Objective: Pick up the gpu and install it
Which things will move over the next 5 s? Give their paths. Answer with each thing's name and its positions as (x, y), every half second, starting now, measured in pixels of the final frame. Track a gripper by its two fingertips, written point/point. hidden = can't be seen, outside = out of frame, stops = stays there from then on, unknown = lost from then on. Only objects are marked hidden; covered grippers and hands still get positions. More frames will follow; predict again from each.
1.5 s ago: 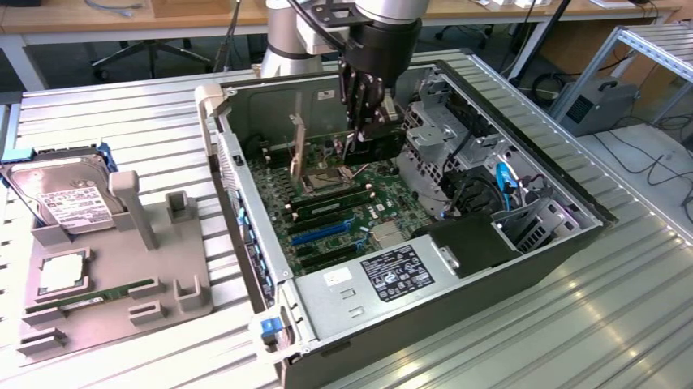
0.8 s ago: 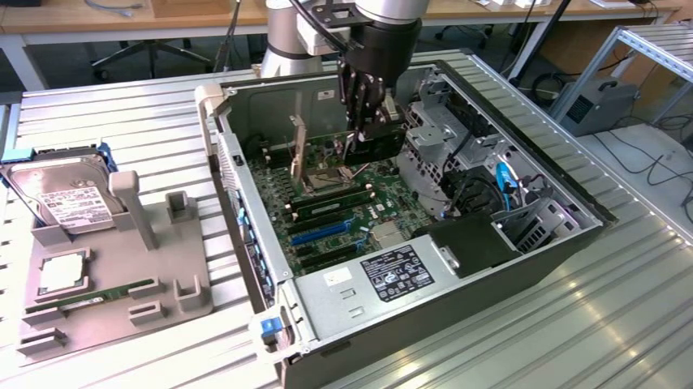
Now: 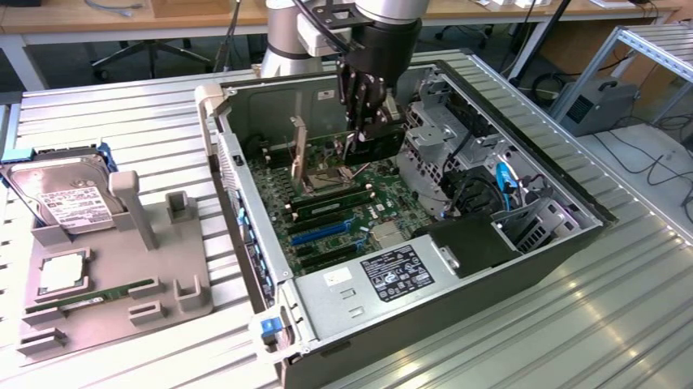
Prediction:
graphics card: (346, 148) (346, 148) (347, 150) (347, 153) (345, 162) (342, 171) (342, 175) (341, 179) (340, 181) stops
gripper: (353, 140)/(358, 148) (353, 140)/(358, 148) (353, 140)/(358, 148) (353, 141)/(359, 149) (354, 150)/(360, 158) (350, 161)/(355, 170) (349, 165)/(354, 173) (348, 167)/(353, 176) (347, 170)/(353, 179) (347, 172)/(352, 181) (346, 175)/(352, 184)

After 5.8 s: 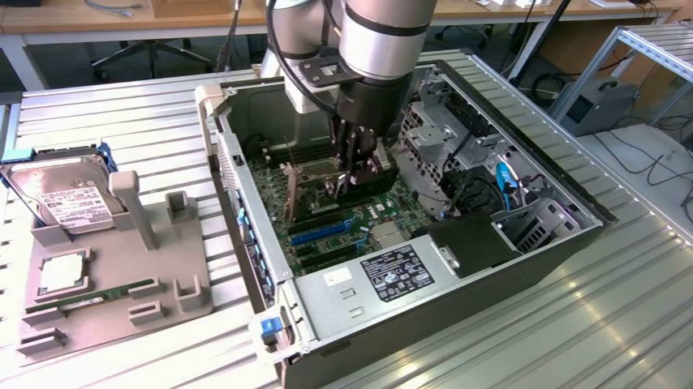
graphics card: (338, 190) (336, 192) (334, 194) (332, 196) (331, 197) (329, 199) (327, 201) (325, 203) (323, 205) stops
gripper: (345, 179)/(350, 189) (341, 182)/(347, 191) (338, 185)/(343, 194) (336, 186)/(341, 196) (335, 188)/(340, 197) (332, 190)/(338, 199) (331, 192)/(336, 201) (328, 194)/(333, 203) (324, 197)/(329, 206) stops

